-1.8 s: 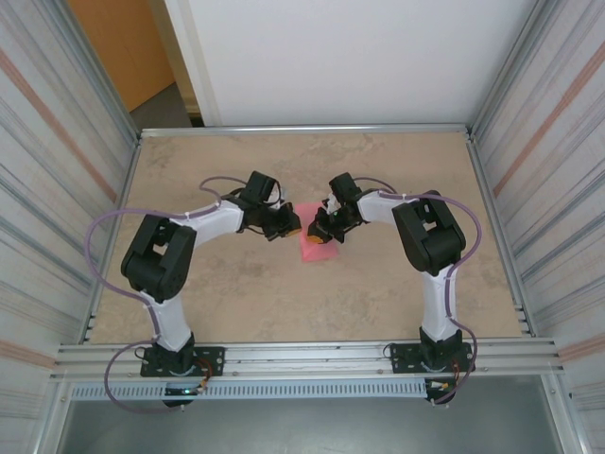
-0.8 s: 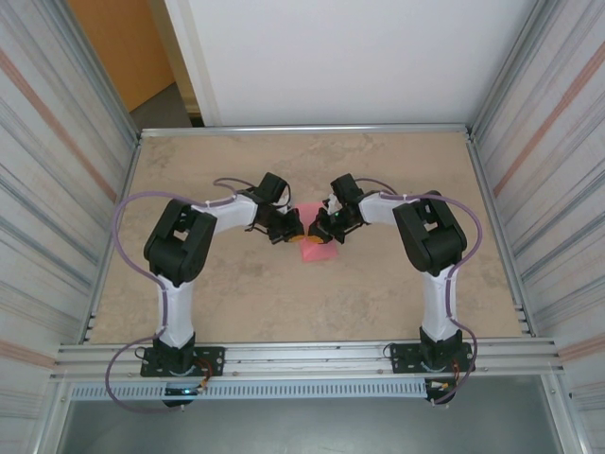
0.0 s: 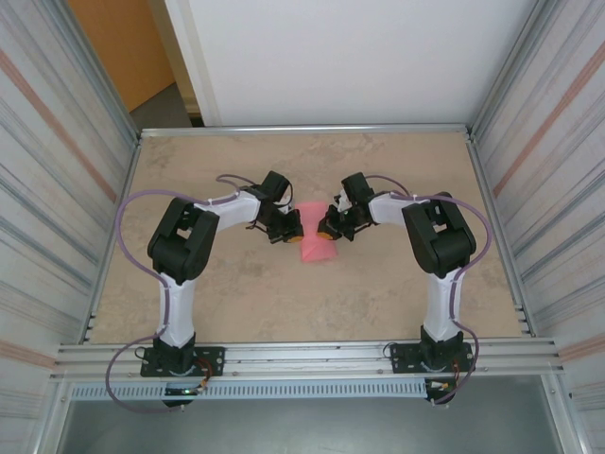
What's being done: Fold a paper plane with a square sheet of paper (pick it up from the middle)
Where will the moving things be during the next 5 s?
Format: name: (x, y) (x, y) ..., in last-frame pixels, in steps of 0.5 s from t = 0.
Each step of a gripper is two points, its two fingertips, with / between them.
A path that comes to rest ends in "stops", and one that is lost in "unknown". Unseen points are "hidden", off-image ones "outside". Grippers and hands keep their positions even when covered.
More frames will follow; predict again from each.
robot's left gripper: (301, 238)/(301, 238) (306, 227)/(306, 227) (321, 241)/(321, 241) (318, 253)/(318, 253) (316, 247)/(316, 247) (318, 246)/(318, 246) (314, 250)/(314, 250) (310, 254)/(311, 254) (301, 260)/(302, 260) (311, 249)/(311, 249) (315, 257)/(315, 257)

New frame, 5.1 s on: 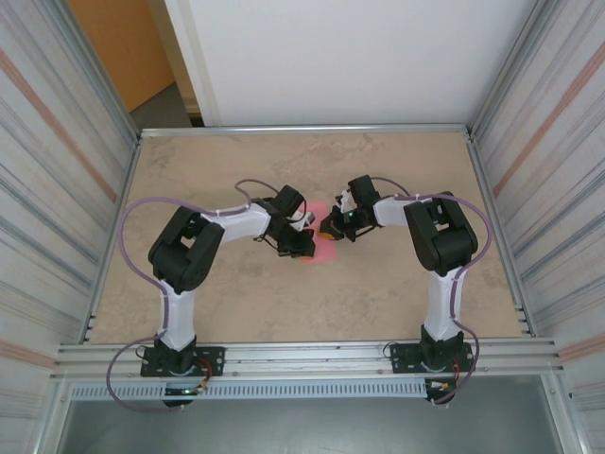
robot's left gripper: (313, 256)/(313, 256) (307, 254)/(307, 254) (303, 253)/(303, 253) (292, 251)/(292, 251) (302, 251)/(302, 251) (301, 251)/(301, 251) (300, 252)/(300, 252) (300, 252)/(300, 252) (305, 238)/(308, 237) (304, 230)/(307, 228) (301, 231)/(302, 231)
robot's right gripper: (319, 234)/(319, 234) (319, 234)/(319, 234) (319, 234)/(319, 234) (319, 234)/(319, 234) (319, 234)/(319, 234) (318, 228)/(320, 229) (306, 236)/(307, 236) (325, 227)/(325, 227) (334, 220)/(341, 225) (323, 227)/(330, 234) (323, 229)/(329, 235)

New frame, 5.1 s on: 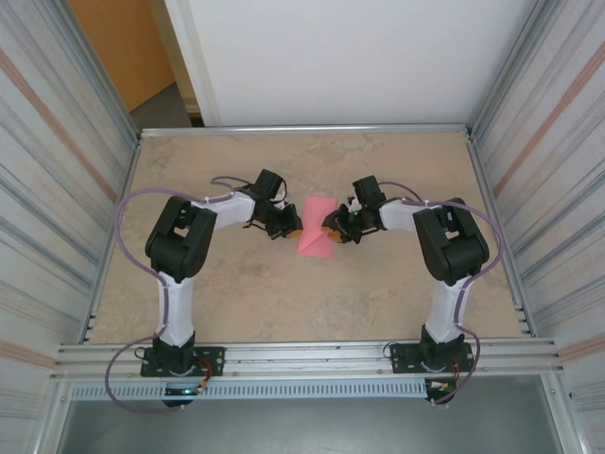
pink sheet of paper: (318, 226) (317, 225) (316, 226) (320, 201) (305, 189) (308, 188) (303, 193) (275, 199) (263, 219) (268, 227) (268, 228)
robot's left gripper: (301, 232)/(302, 231) (301, 232)/(302, 232) (299, 232)/(302, 230) (280, 210)/(295, 197) (294, 203)/(303, 191) (296, 200)/(300, 194) (294, 202)/(295, 201) (272, 207)/(272, 207) (262, 220)/(262, 220) (288, 235)/(304, 236) (236, 237)/(261, 226)
robot's right gripper: (322, 229)/(328, 234) (315, 226)/(319, 230) (312, 234)/(313, 235) (317, 204)/(317, 204) (304, 195)/(304, 196) (304, 195)/(305, 196) (312, 193)/(316, 200) (347, 190)/(357, 198) (360, 200)/(371, 207) (362, 212)/(373, 219) (289, 228)/(299, 230)

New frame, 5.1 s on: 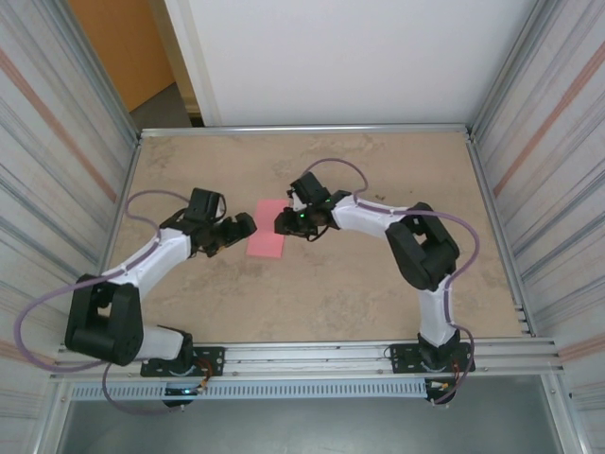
pink sheet of paper: (268, 228) (280, 233) (299, 239) (304, 239) (305, 238) stops
robot's left gripper: (227, 243)/(252, 229) (226, 243)/(251, 229) (249, 252)/(269, 239) (277, 267)/(287, 260) (287, 263)/(292, 258) (294, 260)/(299, 256) (291, 246)/(295, 243) (295, 245)/(295, 245) stops
robot's right gripper: (278, 230)/(287, 231) (274, 238)/(281, 238) (306, 245)/(315, 245) (306, 241)/(312, 243) (309, 243)/(315, 245) (310, 243)/(315, 245) (310, 242)/(317, 245) (310, 233)/(323, 237) (300, 260)/(316, 247) (298, 272)/(308, 253) (304, 258)/(309, 249)

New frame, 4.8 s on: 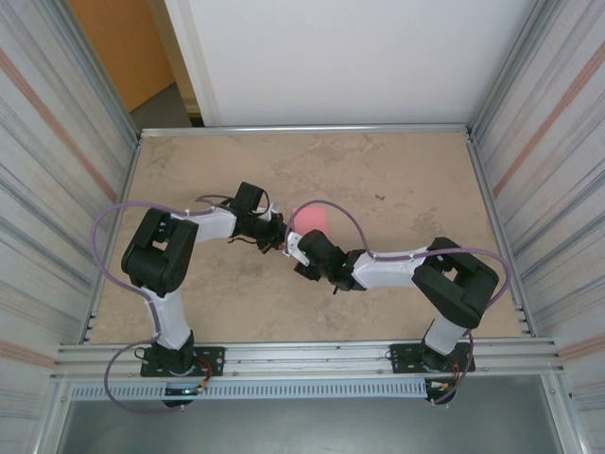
pink sheet of paper: (312, 236) (306, 239) (303, 243) (303, 247) (302, 251) (303, 252) (303, 251) (303, 251) stops
robot's left gripper: (296, 242)/(296, 242) (295, 243)/(296, 243) (286, 229)/(290, 225) (297, 238)/(299, 237) (295, 243)/(296, 243) (296, 243)/(297, 243) (296, 243)/(297, 243) (297, 243)/(297, 243) (294, 241)/(297, 240) (296, 251)/(296, 251) (298, 258)/(298, 258)
robot's right gripper: (300, 261)/(309, 246) (308, 254)/(309, 253) (307, 259)/(307, 259) (304, 269)/(304, 269) (304, 265)/(305, 264) stops

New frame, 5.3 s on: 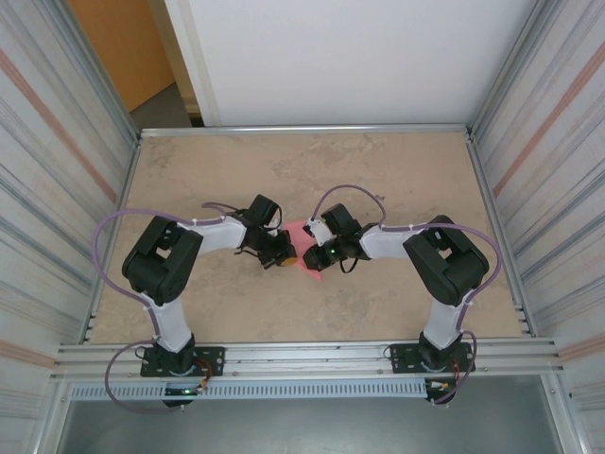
robot's left gripper: (295, 260)/(295, 260) (295, 260)/(295, 260) (295, 260)/(295, 260) (295, 260)/(295, 260) (295, 260)/(295, 260) (294, 260)/(295, 260) (295, 260)/(295, 260) (299, 254)/(299, 254) (303, 259)/(303, 259) (290, 252)/(291, 252) (266, 242)/(269, 239)
robot's right gripper: (305, 262)/(307, 261) (312, 252)/(321, 250) (309, 263)/(311, 263) (306, 264)/(306, 264) (307, 266)/(308, 266) (328, 279)/(328, 279) (312, 262)/(312, 262) (314, 268)/(314, 268) (314, 268)/(314, 268) (314, 265)/(314, 265) (309, 262)/(313, 262)

